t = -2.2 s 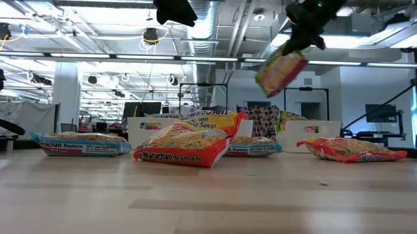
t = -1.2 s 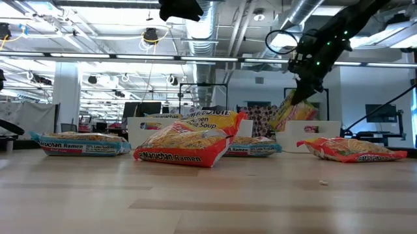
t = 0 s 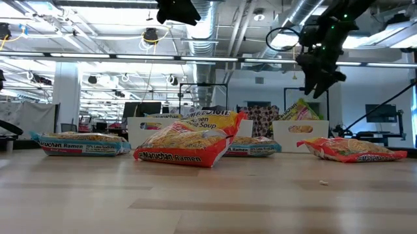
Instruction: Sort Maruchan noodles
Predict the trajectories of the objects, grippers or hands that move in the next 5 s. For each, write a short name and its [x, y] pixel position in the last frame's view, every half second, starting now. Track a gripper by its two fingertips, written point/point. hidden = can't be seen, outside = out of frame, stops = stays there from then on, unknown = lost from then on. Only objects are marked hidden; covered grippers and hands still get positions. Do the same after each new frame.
yellow-green and pink ramen packet: [300, 120] [300, 123] [299, 128] stops
robot's left gripper: [196, 24]/[199, 20] [196, 24]/[199, 20] [196, 24]/[199, 20] [196, 24]/[199, 20] [189, 26]/[192, 21] [167, 24]/[168, 15] [166, 21]/[164, 11] [164, 21]/[163, 11] [159, 22]/[160, 10] [154, 16]/[154, 3] [154, 16]/[154, 3]
robot's right gripper: [305, 95]/[314, 99] [305, 114]/[315, 116] [308, 131]/[318, 131] [311, 123]/[320, 123] [295, 85]/[303, 92] [311, 64]/[320, 77] [390, 32]/[397, 52] outside outside outside outside

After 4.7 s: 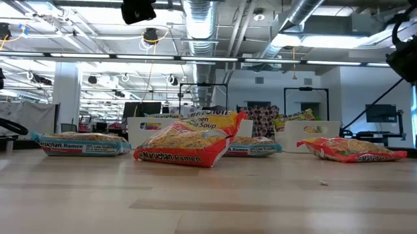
blue-edged ramen packet: hidden hidden hidden hidden hidden hidden [347, 53] [292, 43] [275, 43] [261, 41] [255, 39]
robot's left gripper: [154, 16]/[154, 3] [155, 16]/[154, 3] [155, 16]/[154, 3] [155, 16]/[154, 4] [156, 21]/[156, 10] [156, 20]/[155, 10] [164, 14]/[162, 2] [164, 24]/[165, 14] [165, 32]/[170, 22] [194, 35]/[199, 25] [222, 38]/[227, 29]
robot's right gripper: outside outside outside outside outside [404, 104]/[404, 104] [298, 62]/[298, 63] [265, 49]/[265, 50] [253, 38]/[253, 39] [238, 28]/[239, 28] [238, 27]/[238, 27]

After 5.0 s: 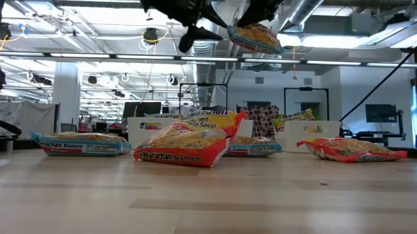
blue-edged ramen packet: [255, 39] [257, 38] [256, 38] [253, 39] [250, 39] [243, 43] [216, 54] [189, 65] [175, 79] [169, 95] [164, 112]
robot's left gripper: [222, 38]/[227, 29] [232, 37]/[235, 27] [234, 32]/[237, 21] [232, 37]/[235, 26] [233, 33]/[234, 30] [228, 35]/[228, 35] [198, 40]/[198, 40] [173, 45]/[173, 45] [162, 74]/[162, 74] [147, 92]/[147, 92] [152, 107]/[152, 107]
robot's right gripper: [238, 27]/[238, 27] [239, 28]/[240, 29] [235, 26]/[235, 26] [230, 28]/[231, 28] [230, 28]/[231, 29] [228, 15]/[231, 20] outside/[244, 1] [248, 5]/[252, 10] stops

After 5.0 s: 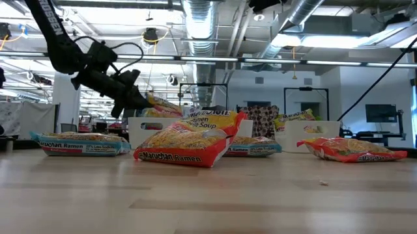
blue-edged ramen packet: [164, 112] [166, 124] [166, 125] [167, 126] [169, 125] [169, 124] [168, 126] [168, 126] [168, 129] [167, 131] [166, 132]
robot's left gripper: [152, 107]/[152, 107] [149, 120]/[151, 117] [152, 116]/[155, 109] [154, 114]/[157, 107] [153, 115]/[157, 108] [152, 112]/[156, 105] [169, 97]/[172, 89] [162, 109]/[166, 105] [161, 122]/[166, 118] [156, 139]/[161, 137] [163, 135]/[168, 131]

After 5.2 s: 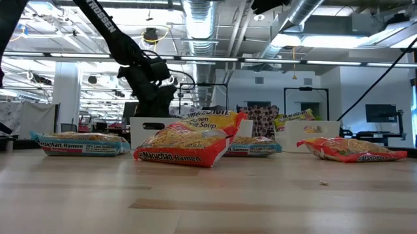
robot's left gripper: [165, 131]/[171, 126] [159, 90]/[164, 84] [160, 46]/[164, 36] [160, 32]/[161, 18] [149, 24]/[148, 8] [141, 15]/outside [138, 14]/outside [133, 11]/outside [132, 11]/outside stops
robot's right gripper: [251, 10]/[256, 15] [258, 16]/[262, 21] [287, 13]/[287, 26] [325, 11]/[327, 29] [411, 12]/[406, 31] outside outside outside outside outside outside

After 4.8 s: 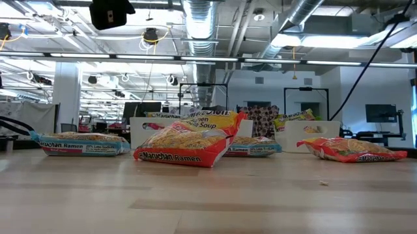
yellow-green and pink ramen packet: hidden hidden [386, 78] [349, 78] [288, 77] [301, 93] [302, 116] [303, 124] [304, 130] stops
robot's left gripper: [133, 11]/outside [125, 16]/outside [125, 6]/outside [142, 26]/[141, 12] [149, 43]/[151, 33] [148, 51]/[152, 43] [147, 54]/[151, 47] [146, 54]/[151, 47] [144, 59]/[150, 53] [147, 62]/[152, 56] [170, 49]/[174, 38]
robot's right gripper: outside outside outside [348, 44]/[348, 44] [290, 64]/[290, 64] [300, 82]/[300, 82] [300, 103]/[300, 103] [301, 112]/[301, 112] [303, 112]/[302, 112] [301, 101]/[302, 102] [293, 92]/[294, 95]

